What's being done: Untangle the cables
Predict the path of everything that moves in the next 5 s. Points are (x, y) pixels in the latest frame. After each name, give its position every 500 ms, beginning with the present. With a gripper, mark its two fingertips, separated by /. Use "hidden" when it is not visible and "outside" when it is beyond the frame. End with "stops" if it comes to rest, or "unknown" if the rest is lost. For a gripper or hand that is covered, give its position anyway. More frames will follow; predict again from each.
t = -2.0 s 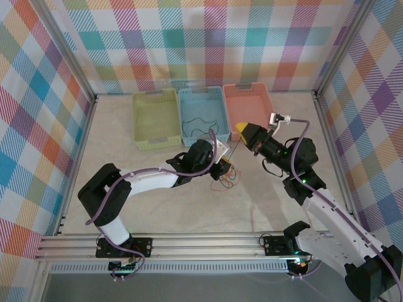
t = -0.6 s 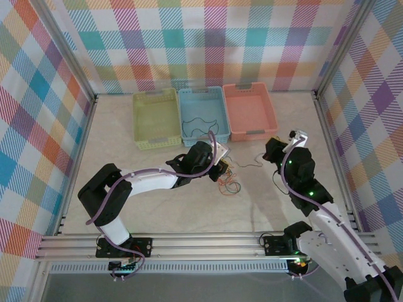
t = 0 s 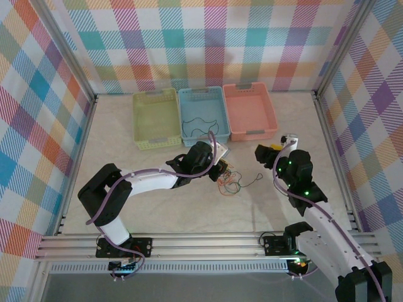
black cable: (242, 178) (237, 178) (230, 178) (228, 176) (227, 173) (227, 171) (227, 170) (227, 172) (231, 170) (239, 168) (252, 168)
orange cable: (227, 181) (222, 179) (219, 178) (218, 178) (218, 178) (218, 178) (218, 178) (218, 178) (217, 177) (220, 176) (227, 174)
green cable: (231, 184) (227, 182) (223, 180) (222, 180) (222, 180) (222, 180) (222, 179) (222, 180) (221, 179) (221, 179) (225, 180)
robot's left gripper: (227, 164)/(227, 165) (218, 162)/(219, 162) (215, 159)/(215, 159) (214, 159)/(215, 159) (214, 158)/(214, 158) (215, 158)/(216, 159) (212, 156)/(215, 158) stops
robot's right gripper: (258, 144)/(270, 145) (229, 160)/(236, 154) (213, 179)/(217, 169) (213, 172)/(214, 170) (227, 159)/(227, 159) (234, 157)/(234, 157) (230, 159)/(230, 158) (227, 165)/(227, 164) (237, 164)/(238, 163) (259, 156)/(260, 156) (282, 150)/(282, 150)

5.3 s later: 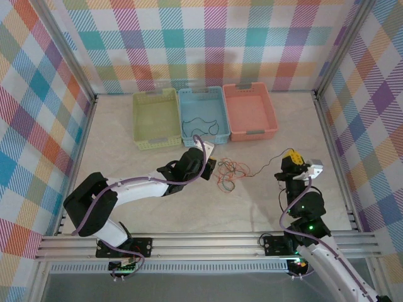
black cable: (259, 169) (257, 169) (254, 169) (252, 168) (252, 167) (250, 163) (242, 160) (231, 157) (225, 157) (231, 157) (227, 162)
orange cable: (232, 172) (232, 174) (233, 175) (234, 176) (237, 175) (237, 171) (223, 168) (199, 167) (185, 167) stops
green cable: (227, 180) (229, 180) (230, 180) (231, 180) (232, 178) (233, 174) (223, 172) (200, 172) (184, 173) (185, 175) (187, 176)
robot's left gripper: (209, 157)/(213, 159) (216, 161)/(224, 167) (243, 161)/(250, 170) (255, 159)/(261, 168) (260, 147)/(265, 152) (244, 144)/(248, 146) (215, 138)/(217, 138) (190, 143)/(193, 143) (174, 147)/(177, 147) (173, 147)/(176, 147) (172, 147)/(174, 147)
robot's right gripper: (290, 150)/(290, 150) (268, 151)/(268, 151) (266, 152)/(267, 152) (265, 152)/(265, 152) (265, 152)/(266, 152) (265, 153)/(265, 153) (261, 154)/(261, 154) (259, 155)/(260, 155) (263, 153)/(264, 153) (283, 153)/(284, 153) (264, 153)/(277, 153)

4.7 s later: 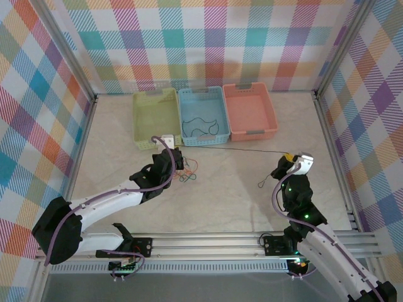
black cable: (234, 157) (223, 166) (219, 167) (216, 168) (215, 170) (215, 171) (215, 171) (216, 172) (231, 170) (238, 171) (236, 172)
orange cable: (186, 169) (189, 169) (197, 172) (204, 175) (207, 181) stops
green cable: (187, 176) (187, 176) (190, 176) (194, 176) (198, 177) (198, 177) (198, 177) (197, 177) (195, 177) stops
robot's left gripper: (171, 147)/(173, 147) (174, 148)/(175, 148) (190, 151)/(191, 151) (203, 157)/(203, 157) (211, 165)/(212, 166) (213, 166)/(213, 167) (210, 164)/(213, 166) (205, 160)/(210, 163) (191, 153)/(204, 157) (188, 152)/(201, 156) (188, 152)/(201, 156)
robot's right gripper: (286, 154)/(287, 154) (249, 155)/(262, 151) (224, 168)/(232, 158) (213, 175)/(218, 163) (212, 173)/(217, 162) (214, 168)/(215, 166) (216, 165)/(216, 165) (214, 169)/(214, 168) (243, 150)/(244, 149) (257, 152)/(257, 152) (252, 157)/(253, 157)

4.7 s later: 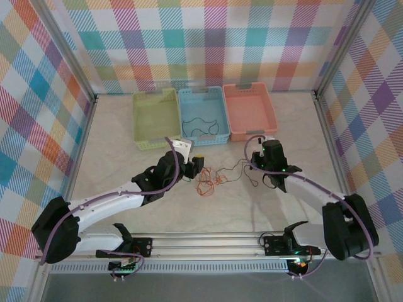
black cable: (237, 172) (236, 172) (234, 173) (231, 175) (226, 177) stops
robot's right gripper: (255, 155)/(256, 155) (250, 159)/(255, 159) (245, 160)/(254, 160) (236, 162)/(247, 163) (223, 167)/(233, 165) (220, 172)/(228, 168) (216, 176)/(224, 171) (217, 177)/(222, 174) (217, 175)/(222, 171) (218, 172)/(223, 169) (218, 176)/(223, 173)

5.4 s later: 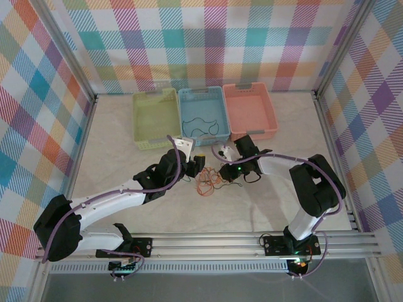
black cable: (224, 178) (222, 168) (230, 160) (240, 159) (249, 159) (254, 157) (256, 156) (254, 152) (248, 145) (238, 135) (215, 113)
orange cable: (207, 181) (208, 180) (220, 177) (227, 176) (232, 176) (229, 176) (224, 176) (218, 173) (211, 168) (205, 164) (209, 164)
green cable: (194, 177) (194, 177) (202, 177) (206, 178) (207, 179) (208, 182) (209, 184) (205, 185) (198, 184) (193, 184) (198, 184)
robot's left gripper: (189, 151)/(202, 156) (189, 151)/(202, 155) (194, 153)/(206, 158) (217, 159)/(228, 168) (223, 166)/(234, 178) (224, 167)/(235, 179) (221, 174)/(222, 175) (197, 169)/(197, 170) (191, 168)/(192, 168) (190, 161)/(191, 161) (195, 162)/(196, 162)
robot's right gripper: (220, 175)/(221, 174) (218, 162)/(219, 162) (227, 149)/(228, 149) (239, 147)/(239, 147) (256, 145)/(256, 144) (260, 144)/(260, 144) (261, 145)/(262, 145) (268, 146)/(269, 146) (259, 146)/(259, 146) (238, 122)/(239, 122) (211, 97)/(214, 97)

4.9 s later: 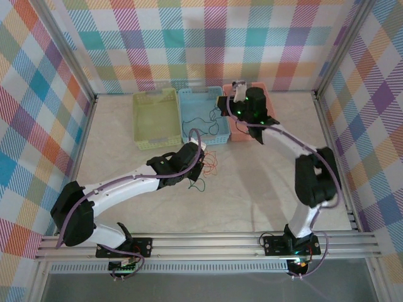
green cable: (197, 184) (201, 185) (203, 187) (205, 187) (207, 188) (206, 187) stops
robot's left gripper: (194, 161)/(195, 162) (197, 163)/(198, 163) (200, 165)/(201, 165) (201, 165)/(202, 165) (204, 166)/(205, 166) (202, 165)/(203, 165) (200, 163)/(201, 164) (197, 161)/(198, 162) (198, 162)/(199, 162) stops
robot's right gripper: (218, 98)/(218, 98) (212, 114)/(219, 114) (219, 153)/(227, 148) (215, 170)/(222, 162) (215, 168)/(221, 160) (222, 160)/(223, 159) (226, 156)/(227, 156) (235, 153)/(238, 152) (220, 166)/(227, 160) (217, 169)/(222, 161) (208, 167)/(212, 158)

